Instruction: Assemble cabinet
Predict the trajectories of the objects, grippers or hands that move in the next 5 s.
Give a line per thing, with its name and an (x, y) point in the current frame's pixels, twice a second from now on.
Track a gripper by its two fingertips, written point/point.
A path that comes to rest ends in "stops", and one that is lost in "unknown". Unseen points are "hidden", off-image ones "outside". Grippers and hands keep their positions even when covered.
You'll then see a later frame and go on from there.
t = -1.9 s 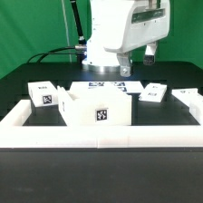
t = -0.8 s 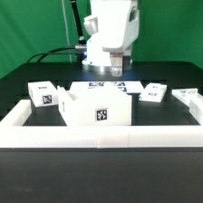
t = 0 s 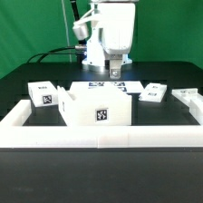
white cabinet body: (95, 106) (95, 106) (95, 106) (95, 106) (95, 106) (95, 106) (95, 106) (93, 105) (91, 105) (109, 107) (132, 110)
gripper: (112, 78)/(105, 71) (107, 82)/(93, 75) (103, 83)/(90, 75) (104, 88)/(92, 79) (102, 89)/(91, 80) (98, 98)/(89, 87) (97, 102)/(89, 91) (93, 97)/(92, 96) (93, 97)/(92, 96) (106, 98)/(105, 97) (132, 100)/(131, 100)

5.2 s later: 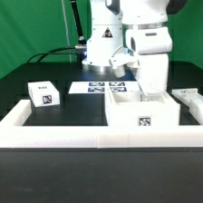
white cabinet body: (141, 111) (154, 114) (164, 114) (168, 114) stops
gripper: (143, 102)/(142, 101) (158, 106)/(158, 106) (168, 107)/(167, 106) (172, 106)/(171, 106) (171, 108)/(166, 100) (172, 84)/(162, 74) (186, 69)/(175, 62) (186, 75)/(172, 68) (194, 91)/(179, 82) (196, 96)/(183, 86) (192, 95)/(181, 87)

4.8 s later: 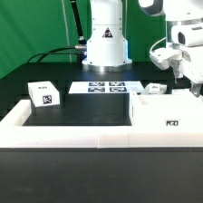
white cabinet door: (190, 97) (190, 97) (190, 97) (190, 97) (190, 97) (190, 97) (190, 97) (190, 97) (190, 97) (190, 97) (181, 87)
gripper: (195, 96)/(181, 86) (188, 94)/(182, 89) (185, 91)/(185, 91) (187, 91)/(185, 90) (197, 92)/(184, 86) outside/(184, 87) outside/(183, 89) (201, 98)/(181, 90) (198, 96)/(188, 92) (193, 94)/(191, 93) (181, 84)/(180, 83)

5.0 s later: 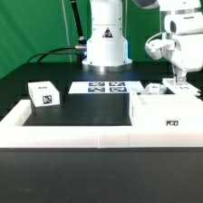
white cabinet door: (181, 87) (169, 81) (165, 81) (164, 83) (165, 85) (166, 85) (167, 84) (169, 86) (171, 88) (174, 90) (176, 92)
gripper: (181, 84)/(180, 83) (165, 75)/(165, 74) (164, 76)/(163, 75) (164, 78)/(163, 77) (165, 80)/(164, 80) (165, 80)/(164, 80) (166, 79)/(166, 79) (167, 81)/(167, 80) (168, 81)/(167, 81) (173, 85)/(172, 84) (175, 88)/(175, 87)

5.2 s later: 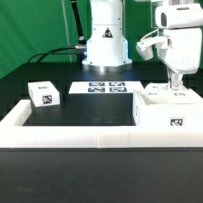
white cabinet door: (177, 93) (184, 97) (186, 100) stops
gripper: (175, 88)/(175, 87) (180, 91)/(179, 91) (185, 95)/(184, 95) (186, 97)/(184, 95) (189, 98)/(182, 91) (178, 77)/(172, 69) (160, 69)/(162, 63) (160, 70)/(162, 64) (154, 75)/(157, 69) (155, 87)/(158, 78) (154, 93)/(158, 83)

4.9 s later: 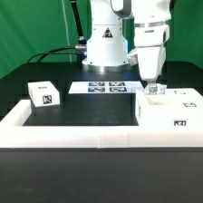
white cabinet door: (153, 93) (153, 93) (154, 92) (155, 89) (154, 86) (152, 83) (151, 82) (151, 81) (150, 82) stops
gripper: (154, 92)/(158, 83) (155, 90)/(157, 86) (156, 88)/(156, 87) (158, 83)/(158, 82) (154, 77)/(154, 77) (153, 78)/(153, 77) (153, 77)/(153, 76) (152, 77)/(152, 76) stops

